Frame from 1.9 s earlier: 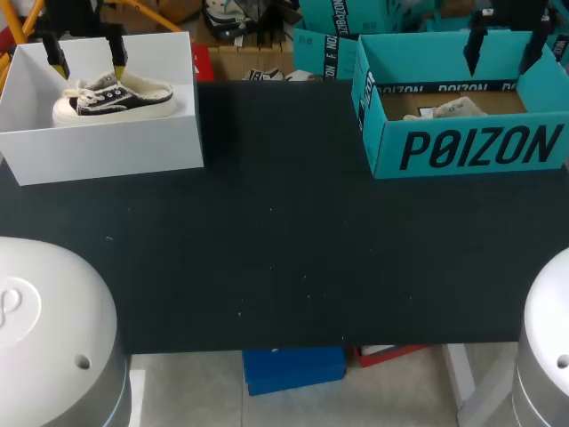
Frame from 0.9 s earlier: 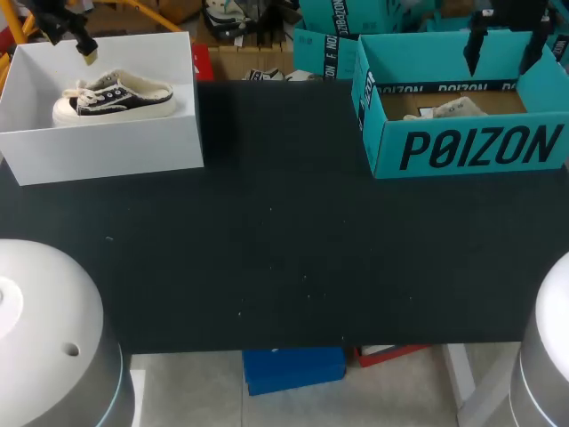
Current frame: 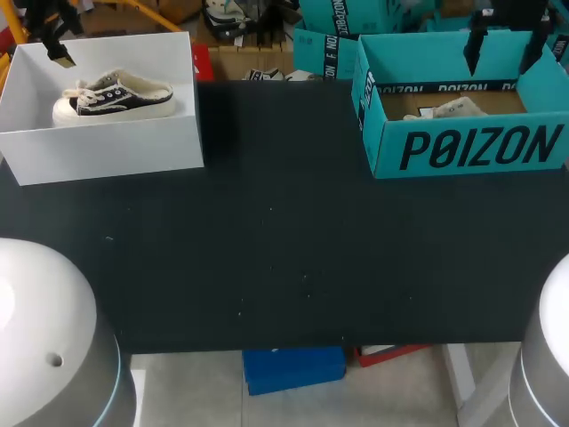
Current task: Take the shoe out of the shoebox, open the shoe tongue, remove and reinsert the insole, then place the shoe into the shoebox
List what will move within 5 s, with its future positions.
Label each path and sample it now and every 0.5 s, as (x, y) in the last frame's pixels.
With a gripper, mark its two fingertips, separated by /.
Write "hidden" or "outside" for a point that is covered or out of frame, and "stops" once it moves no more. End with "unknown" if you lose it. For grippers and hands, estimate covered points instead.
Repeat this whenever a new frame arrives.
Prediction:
black and white canvas shoe: (115, 101) (115, 101) (115, 101) (115, 101) (115, 101) (115, 97) (115, 92) (116, 87) (117, 58) (137, 24) (187, 18)
robot's left gripper: (79, 35)/(71, 64) (96, 49)/(73, 75) (106, 67)/(93, 92) (116, 78)/(106, 101) (120, 100)/(112, 121) (120, 114)/(116, 129) (121, 118)/(121, 118) (117, 94)/(116, 95) (107, 64)/(107, 65) (125, 24)/(124, 26) (164, 12)/(162, 13)

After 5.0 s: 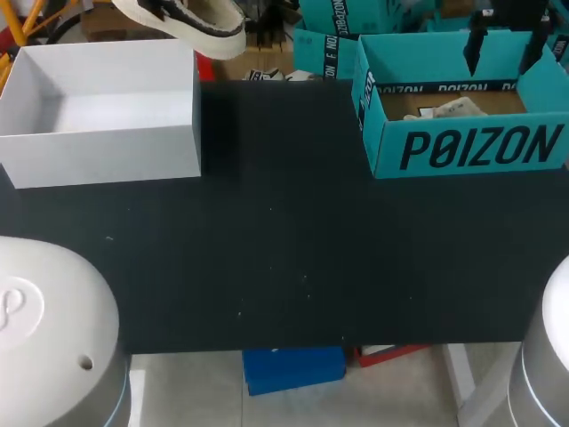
black and white canvas shoe: (187, 18) (204, 46) (203, 68) (202, 92) (211, 106) (203, 114) (229, 152) (250, 185) (263, 211) (265, 220) (266, 225)
robot's left gripper: (164, 12)/(162, 13) (176, 32)/(174, 33) (186, 75)/(184, 77) (199, 104)/(198, 106) (203, 117)/(203, 118) (196, 126)/(196, 128) (227, 163)/(227, 165) (258, 194)/(258, 195) (270, 218)/(270, 219) (276, 238)/(276, 240) (279, 216)/(280, 231)

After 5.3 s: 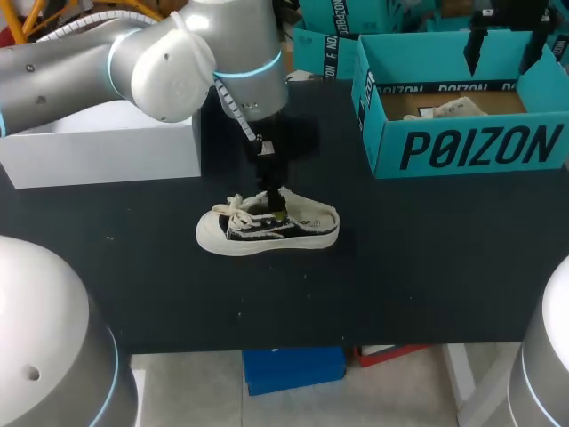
robot's left gripper: (287, 183)/(286, 213) (255, 135)/(259, 171) (214, 141)/(221, 176) (196, 141)/(202, 177) stops
robot's right gripper: (471, 70)/(517, 68) (471, 70)/(517, 68) (471, 70)/(517, 68) (471, 70)/(517, 68) (468, 62)/(512, 60) (450, 75)/(486, 69) (459, 101)/(480, 77) (455, 111)/(465, 78) (432, 144)/(432, 105) (402, 168)/(396, 126) (403, 171)/(399, 131)

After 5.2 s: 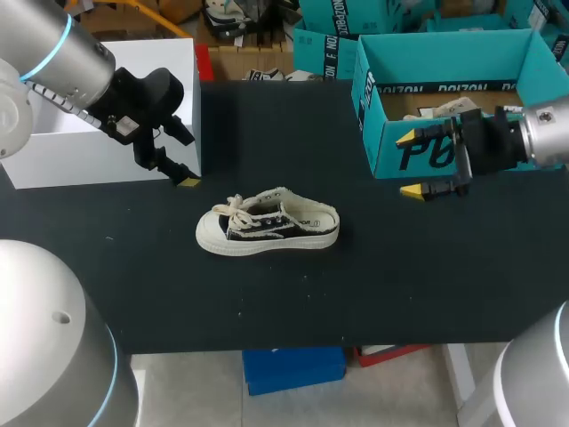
robot's left gripper: (194, 143)/(199, 179) (194, 143)/(199, 179) (193, 143)/(199, 179) (193, 143)/(199, 179) (193, 143)/(199, 179) (193, 143)/(199, 179) (202, 143)/(211, 179) (245, 159)/(269, 184) (270, 166)/(299, 186) (264, 158)/(297, 173) (272, 179)/(316, 184)
robot's right gripper: (401, 189)/(396, 148) (372, 217)/(367, 179) (345, 230)/(340, 194) (327, 239)/(321, 203) (318, 244)/(315, 209) (315, 245)/(311, 214) stops

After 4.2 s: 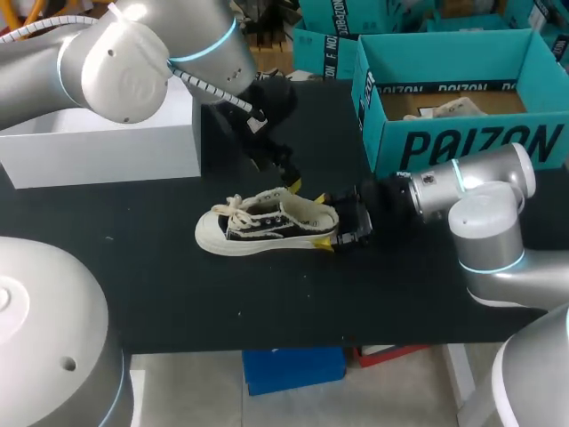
robot's left gripper: (271, 165)/(300, 185) (267, 163)/(306, 172) (270, 183)/(317, 187) (271, 181)/(318, 189) (268, 181)/(314, 189) (275, 190)/(318, 202) (268, 198)/(308, 212) (269, 206)/(295, 216) (285, 205)/(285, 205) (280, 196)/(280, 196) (271, 187)/(271, 187)

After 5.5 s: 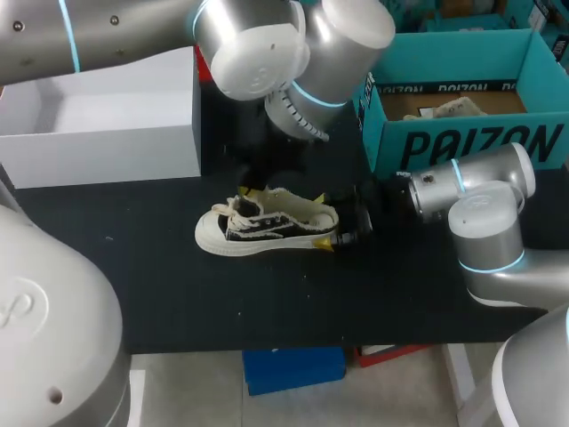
robot's left gripper: (245, 189)/(245, 189) (223, 198)/(223, 198) (211, 213)/(211, 213) (206, 222)/(206, 222) (198, 217)/(217, 220) (200, 191)/(246, 199) (236, 164)/(276, 181) (262, 160)/(288, 179) (268, 163)/(277, 179) (274, 166)/(277, 171) (278, 173)/(278, 173)

